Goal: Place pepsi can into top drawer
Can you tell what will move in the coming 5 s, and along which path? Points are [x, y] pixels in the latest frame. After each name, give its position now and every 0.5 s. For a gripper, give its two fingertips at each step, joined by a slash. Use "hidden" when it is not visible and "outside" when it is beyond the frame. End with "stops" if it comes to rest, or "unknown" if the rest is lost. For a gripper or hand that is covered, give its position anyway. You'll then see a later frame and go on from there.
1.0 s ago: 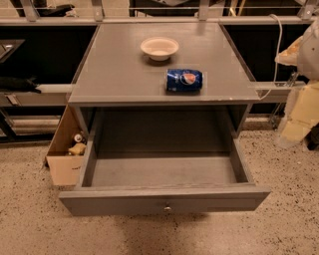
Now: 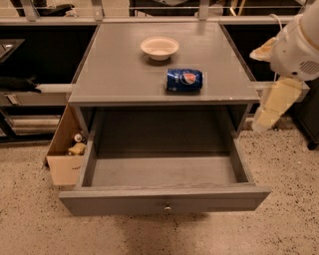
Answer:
blue pepsi can: [184, 80] [184, 80] [184, 80] [184, 80] [184, 80] [181, 80] [178, 79] [174, 80] [168, 82] [161, 100] [155, 119]
robot gripper: [257, 129]/[250, 55] [244, 123]/[238, 54] [231, 117]/[226, 53] [216, 110]/[213, 52] [198, 104]/[198, 51] [192, 99]/[192, 57] [186, 95]/[186, 63] [180, 94]/[180, 67] [177, 97]/[174, 69] [171, 117]/[167, 87] [165, 135]/[161, 105]

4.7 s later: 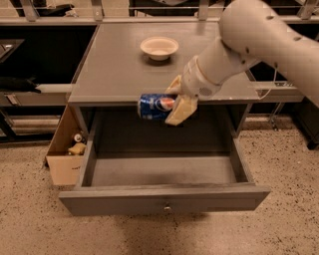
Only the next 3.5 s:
blue pepsi can: [158, 107] [153, 125] [148, 143] [150, 148] [153, 154] [155, 157] [158, 159] [161, 161]
robot gripper: [168, 123]/[165, 93] [163, 140]/[159, 111] [159, 158]/[154, 129] [160, 163]/[156, 136] [161, 167]/[158, 143] [162, 170]/[159, 147] [164, 173]/[162, 144] [166, 175]/[164, 140]

